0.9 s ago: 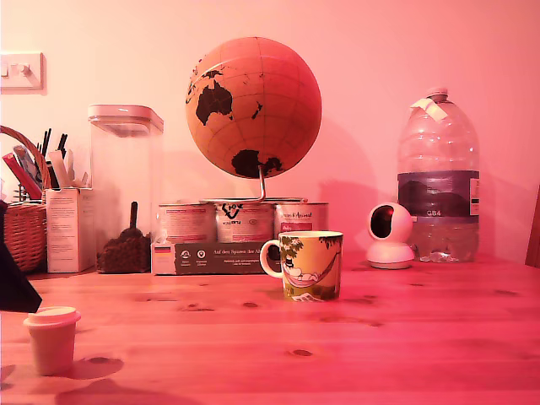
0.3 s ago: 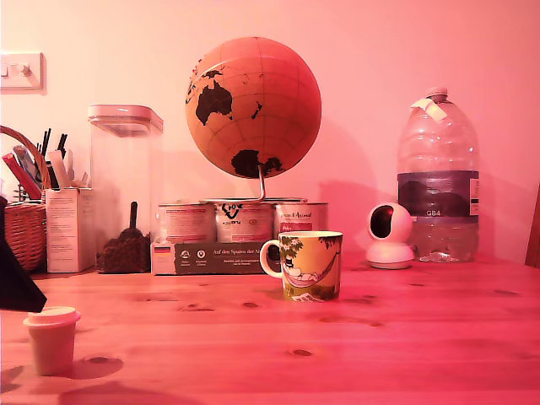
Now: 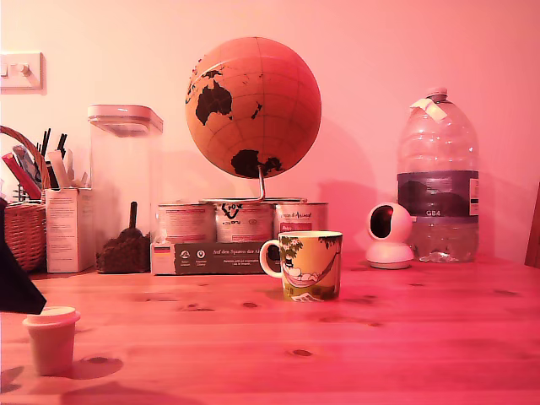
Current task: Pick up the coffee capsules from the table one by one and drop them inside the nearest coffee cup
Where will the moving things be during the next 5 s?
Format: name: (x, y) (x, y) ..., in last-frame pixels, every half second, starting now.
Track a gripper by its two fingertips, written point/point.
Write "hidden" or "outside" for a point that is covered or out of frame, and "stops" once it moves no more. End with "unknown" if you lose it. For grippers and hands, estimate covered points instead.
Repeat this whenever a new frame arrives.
small white coffee capsule: (52, 340) (52, 340) (52, 340) (52, 340) (52, 340) (52, 340) (52, 340) (53, 339) (52, 307) (49, 252) (47, 198)
gripper: outside/(43, 298) outside/(45, 307) outside/(49, 310) outside/(49, 341) (14, 337)/(80, 334) (22, 338)/(87, 335) (55, 336)/(94, 334) (62, 335)/(87, 335) (64, 334)/(88, 336) (70, 284)/(92, 283) (63, 198)/(83, 190)

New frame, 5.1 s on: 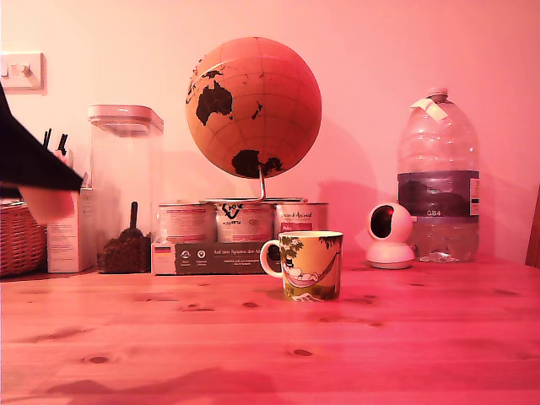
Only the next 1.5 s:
small white coffee capsule: (46, 187) (54, 150) (82, 118) (113, 119)
gripper: (59, 193)/(79, 184) (62, 163)/(81, 152) (83, 103)/(103, 90) (136, 125)/(157, 113)

